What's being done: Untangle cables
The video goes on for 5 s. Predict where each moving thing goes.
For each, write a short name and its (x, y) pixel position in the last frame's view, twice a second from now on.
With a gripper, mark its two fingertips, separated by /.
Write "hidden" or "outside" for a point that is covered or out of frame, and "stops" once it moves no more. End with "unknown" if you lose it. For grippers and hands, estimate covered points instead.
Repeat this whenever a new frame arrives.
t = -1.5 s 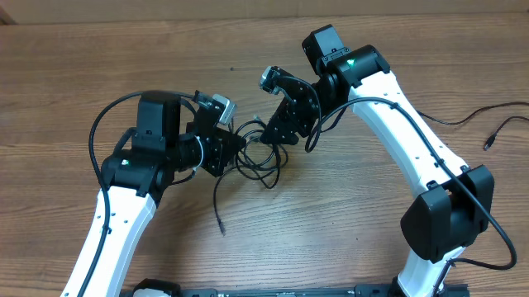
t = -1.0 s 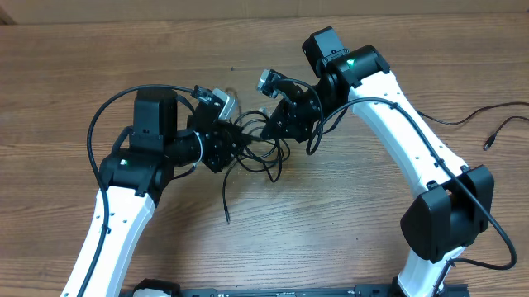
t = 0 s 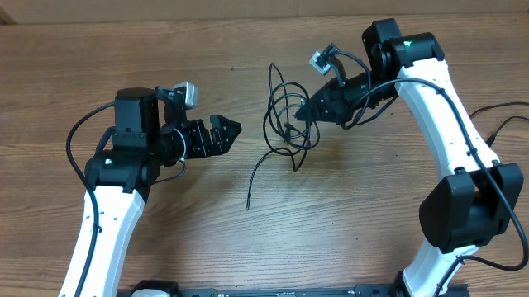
thick black cable: (289, 116) (286, 111) (283, 107) (282, 106) (281, 105) (281, 105) (281, 105) (283, 104) (285, 106) (276, 112) (270, 114)
thin black cable: (279, 139) (277, 136) (275, 134) (275, 133) (274, 132) (274, 132) (274, 132) (277, 130) (279, 130) (271, 134) (265, 135)
robot's left gripper: (208, 132)/(239, 127) (212, 131)/(243, 132) (225, 119)/(251, 133) (228, 121)/(250, 132) (238, 127)/(254, 135) (240, 123)/(256, 124) (258, 125)/(276, 125) (271, 116)/(284, 113) (281, 117)/(281, 117) (271, 125)/(271, 125) (264, 127)/(264, 127)
robot's right gripper: (299, 115)/(299, 115) (293, 110)/(293, 110) (293, 109)/(293, 109) (292, 106)/(292, 106) (292, 106)/(292, 106) (292, 106)/(292, 105) (292, 105)/(292, 105) (291, 106)/(291, 106) (289, 110)/(290, 103) (289, 116)/(292, 100) (289, 116)/(293, 99)

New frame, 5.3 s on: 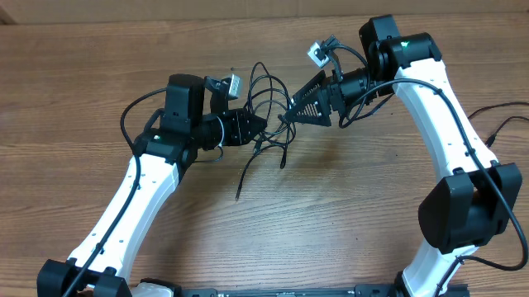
thick black cable: (270, 112) (270, 111) (271, 112) (269, 115) (250, 123) (243, 127) (235, 131) (254, 133) (269, 128) (273, 125) (255, 114)
thin black cable: (264, 134) (264, 133) (264, 134) (262, 136) (251, 144) (251, 148) (252, 152) (257, 147) (260, 138) (260, 135) (250, 133)
robot's left gripper: (265, 123)/(265, 123) (264, 123)/(265, 123) (266, 124)/(266, 124) (266, 126)/(267, 126) (235, 144)/(235, 144) (225, 163)/(225, 161) (228, 144)/(229, 143) (244, 145)/(245, 145) (255, 138)/(255, 138) (256, 134)/(256, 134) (231, 129)/(231, 129)
robot's right gripper: (289, 116)/(293, 99) (277, 126)/(281, 107) (278, 119)/(279, 112) (279, 116)/(279, 116) (278, 118)/(278, 118) (278, 117)/(278, 117) (279, 118)/(281, 113) (280, 121)/(291, 102) (283, 116)/(295, 100) (290, 111)/(290, 111) (291, 110)/(291, 110)

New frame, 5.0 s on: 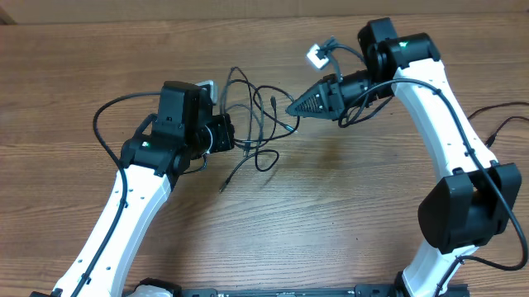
thick black cable: (255, 114) (246, 108) (246, 111) (248, 122) (262, 121) (277, 119) (279, 112) (268, 108) (263, 111) (265, 112) (266, 117)
thin black cable: (250, 133) (234, 140) (231, 148) (225, 150) (244, 139) (263, 128) (269, 119) (259, 114) (254, 111) (252, 113) (250, 123)
robot's left gripper: (231, 129)/(231, 129) (209, 137)/(210, 137) (203, 145)/(203, 145) (202, 153)/(202, 153) (216, 128)/(216, 128) (255, 119)/(255, 119) (258, 109)/(258, 109) (251, 105)/(251, 105) (243, 106)/(243, 106) (246, 108)/(247, 108) (244, 118)/(244, 119)
robot's right gripper: (291, 110)/(291, 110) (295, 112)/(295, 112) (296, 112)/(296, 112) (297, 113)/(297, 113) (301, 122)/(299, 105) (301, 124)/(300, 107) (300, 122)/(301, 109) (280, 123)/(286, 111) (257, 124)/(272, 112) (262, 116)/(264, 114) (270, 120)/(270, 120)

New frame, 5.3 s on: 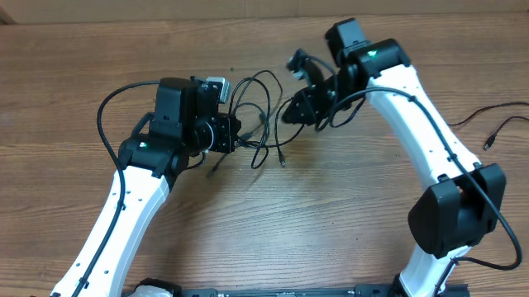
thick black cable: (264, 122) (271, 125) (270, 145) (269, 165) (269, 187) (269, 196) (269, 196) (269, 200) (268, 202) (270, 177) (272, 138)
thin black cable: (250, 128) (246, 130) (251, 144) (256, 159) (261, 179) (263, 186) (263, 186) (263, 188) (261, 189) (270, 171) (283, 142)
robot's left gripper: (238, 125)/(239, 125) (241, 128)/(241, 128) (246, 131)/(246, 131) (239, 125)/(253, 136) (233, 135)/(248, 145) (210, 136)/(243, 147) (211, 142)/(244, 151) (211, 141)/(245, 151) (211, 141)/(245, 150) (217, 134)/(247, 144) (238, 117)/(267, 131)
robot's right gripper: (287, 118)/(287, 118) (294, 108)/(300, 106) (284, 103)/(303, 94) (279, 98)/(299, 87) (285, 112)/(309, 103) (291, 155)/(318, 149) (277, 213)/(302, 205) (260, 236)/(282, 226) (268, 239)/(269, 239) (290, 197)/(290, 197) (287, 108)/(287, 108)

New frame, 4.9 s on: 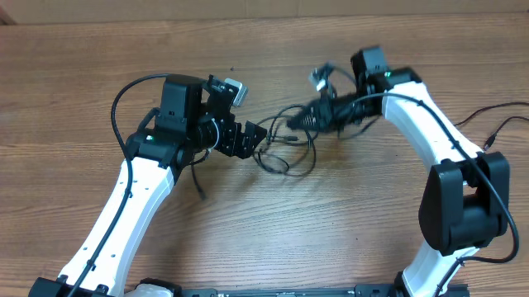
thick black cable: (274, 144) (272, 115) (276, 97) (264, 80) (258, 73) (259, 68) (261, 63) (258, 58) (257, 55) (257, 52) (249, 54)
thin black cable: (283, 147) (281, 120) (278, 112) (265, 106) (266, 114) (272, 120) (278, 124) (279, 122) (277, 119) (274, 117) (258, 116)
robot's left gripper: (236, 119)/(265, 132) (242, 105)/(268, 121) (231, 94)/(261, 110) (229, 82)/(264, 101) (229, 82)/(264, 101) (221, 107)/(254, 121) (239, 123)/(267, 148) (249, 122)/(273, 144) (264, 124)/(281, 141) (273, 132)/(273, 132) (232, 126)/(232, 126)
robot's right gripper: (289, 125)/(289, 125) (282, 72)/(282, 72) (281, 65)/(281, 65) (263, 46)/(263, 46) (258, 35)/(258, 35) (276, 15)/(276, 15) (277, 0)/(277, 0) outside outside outside (277, 3)/(277, 3)

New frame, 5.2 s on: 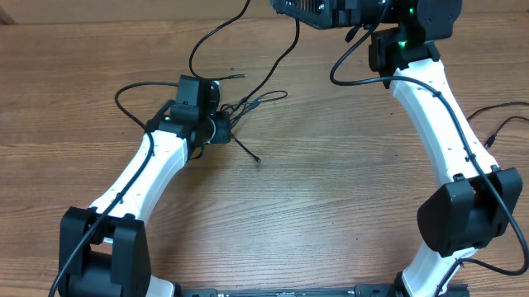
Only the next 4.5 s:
thick black cable: (245, 56) (288, 54) (348, 56) (410, 62) (473, 72) (494, 76) (492, 94) (488, 106) (487, 113) (487, 114)
thin black cable: (248, 116) (227, 109) (227, 112) (226, 114) (226, 114) (226, 114) (226, 114) (227, 113) (229, 112) (223, 92)
robot's left gripper: (218, 126)/(218, 126) (187, 131)/(187, 131) (185, 131)/(186, 131) (185, 131)/(186, 131) (185, 131)/(186, 131) (185, 131)/(186, 131) (186, 131)/(186, 131) (187, 132)/(187, 131) (197, 128)/(198, 128) (210, 96)/(210, 96)
robot's right gripper: (280, 0)/(280, 0) outside outside outside outside outside outside outside outside (452, 3)/(459, 20)

